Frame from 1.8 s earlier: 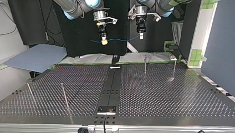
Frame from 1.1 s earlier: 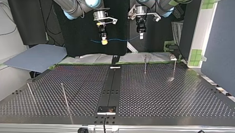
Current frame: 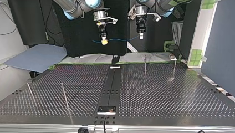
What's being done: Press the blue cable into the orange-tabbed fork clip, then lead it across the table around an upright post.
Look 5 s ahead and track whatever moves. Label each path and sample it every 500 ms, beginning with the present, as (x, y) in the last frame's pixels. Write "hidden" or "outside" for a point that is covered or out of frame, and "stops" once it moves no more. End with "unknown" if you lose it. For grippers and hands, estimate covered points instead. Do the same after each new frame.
blue cable: (121, 40) (121, 39) (121, 39) (122, 40) (123, 41) (124, 42) (125, 43) (127, 44) (128, 47) (128, 49) (129, 51)
robot's left gripper: (141, 38) (142, 37) (142, 37) (142, 37) (141, 37) (140, 39) (143, 41) (147, 46) (148, 45) (147, 47) (149, 49)
robot's right gripper: (105, 42) (105, 42) (105, 42) (107, 40) (107, 36) (111, 41) (114, 43) (115, 45) (115, 51) (115, 52) (112, 53)

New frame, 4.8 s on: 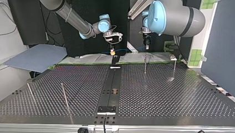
blue cable: (128, 50) (130, 51) (132, 53) (134, 54) (135, 55) (135, 56) (134, 56) (134, 57) (133, 60) stops
robot's left gripper: (148, 49) (149, 50) (150, 49) (150, 53) (152, 55) (151, 56) (151, 57) (151, 61) (153, 64) (154, 66) (155, 66)
robot's right gripper: (113, 53) (113, 56) (117, 56) (117, 56) (117, 57) (116, 57) (116, 57) (116, 59) (111, 63) (109, 64) (108, 64)

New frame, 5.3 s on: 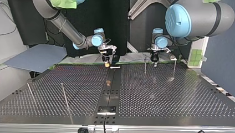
robot's left gripper: (154, 65) (153, 59) (152, 55) (150, 53) (150, 53) (148, 53) stops

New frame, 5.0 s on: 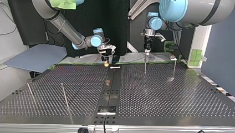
robot's left gripper: (147, 53) (147, 53) (147, 53) (144, 53) (139, 55) (140, 58) (139, 58) (138, 60) (138, 61) stops

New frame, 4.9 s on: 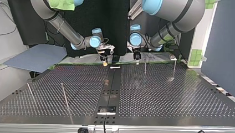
blue cable: (129, 62) (129, 62) (129, 62) (129, 62) (128, 62) (125, 65) (122, 68) (119, 73) (115, 79) (111, 84) (107, 89)
robot's left gripper: (138, 62) (137, 63) (138, 62) (137, 62) (135, 63) (131, 65) (127, 71) (125, 75) (123, 79) (122, 86) (119, 91)
robot's right gripper: (106, 63) (106, 63) (106, 63) (106, 63) (105, 64) (104, 68) (103, 74) (98, 81) (94, 88) (89, 90) (83, 93)

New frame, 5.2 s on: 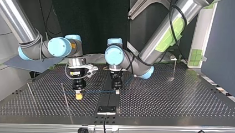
blue cable: (105, 91) (100, 96) (95, 99) (89, 102) (83, 104) (79, 104) (74, 105) (72, 104) (70, 101) (70, 99) (71, 98)
robot's left gripper: (118, 93) (114, 98) (111, 102) (108, 105) (103, 107) (99, 108) (93, 107) (89, 104) (87, 101) (87, 98) (88, 98)
robot's right gripper: (81, 95) (73, 99) (67, 100) (56, 101) (47, 102) (40, 102) (34, 101) (34, 100) (32, 99) (35, 96) (41, 95)

